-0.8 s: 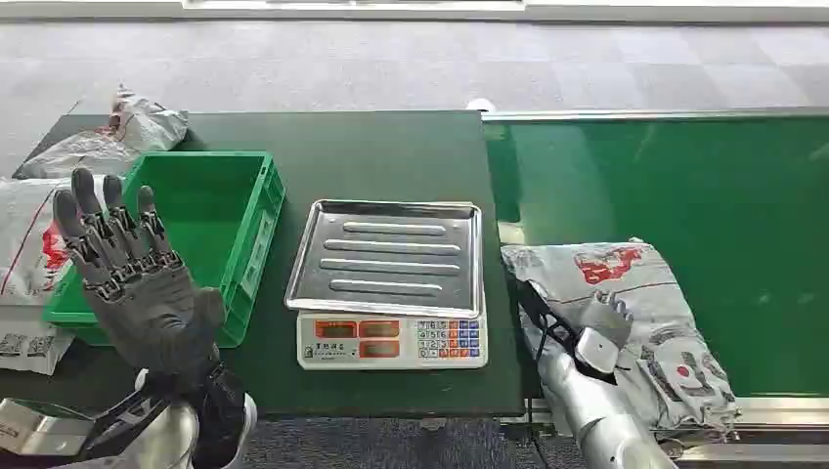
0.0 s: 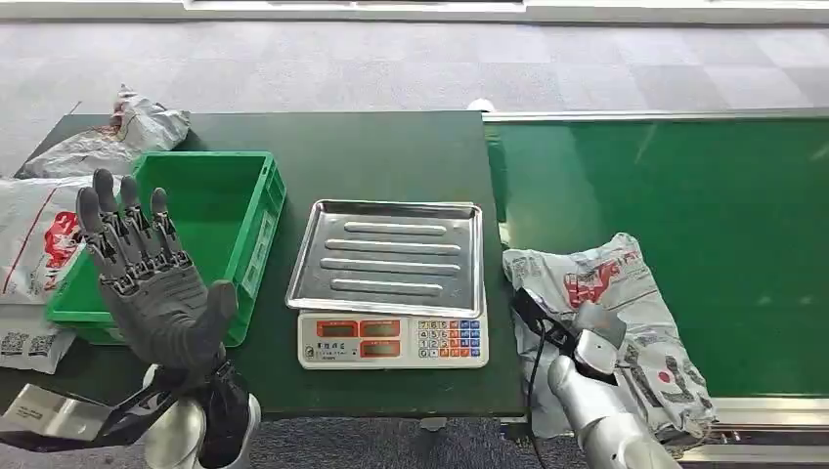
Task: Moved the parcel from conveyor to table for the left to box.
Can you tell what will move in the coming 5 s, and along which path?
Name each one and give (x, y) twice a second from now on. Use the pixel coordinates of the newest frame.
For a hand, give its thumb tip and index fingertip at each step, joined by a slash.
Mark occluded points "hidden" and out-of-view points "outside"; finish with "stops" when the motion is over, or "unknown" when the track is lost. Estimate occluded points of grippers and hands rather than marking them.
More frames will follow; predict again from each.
grey plastic parcel with red print: (606, 336) (601, 292) (628, 227) (675, 187) (643, 172) (363, 171) (360, 186) (359, 194) (376, 209) (404, 231) (405, 231)
left robot hand: (225, 285)/(159, 190) (220, 290)/(152, 197) (214, 291)/(145, 202) (214, 288)/(143, 203) (219, 286)/(148, 199) (250, 279)/(183, 174) (258, 273)/(192, 173) (266, 265)/(203, 171) (273, 251)/(213, 171) (275, 237)/(215, 174) (287, 232)/(221, 167)
right robot hand: (570, 311)/(586, 302) (563, 279)/(584, 263) (598, 238)/(635, 223) (680, 221)/(732, 210) (644, 200)/(680, 180) (387, 143)/(417, 119) (370, 155)/(402, 110) (366, 156)/(402, 98) (388, 142)/(428, 83) (434, 129)/(471, 70) (544, 148)/(571, 107)

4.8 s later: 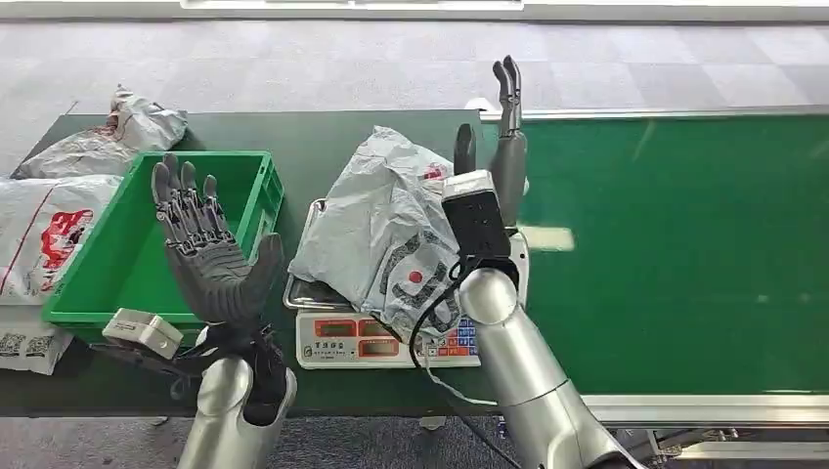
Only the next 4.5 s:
grey plastic parcel with red print: (405, 231) (405, 231) (405, 231) (405, 231) (407, 228) (399, 220) (316, 174) (216, 158) (154, 181) (163, 213)
left robot hand: (272, 236)/(210, 176) (310, 226)/(238, 153) (351, 221)/(291, 139) (397, 238)/(420, 167) (421, 265)/(448, 220) (418, 273)/(433, 248) (354, 205)/(347, 177) (276, 170)/(256, 138) (222, 184)/(192, 148) (214, 200)/(145, 149)
right robot hand: (466, 126)/(497, 64) (661, 183)/(682, 172) (813, 221)/(827, 253) (791, 193)/(827, 227) (756, 187)/(827, 212) (736, 188)/(827, 208) (724, 191)/(827, 210) (720, 196)/(827, 216) (717, 201)/(827, 223) (712, 205)/(827, 226)

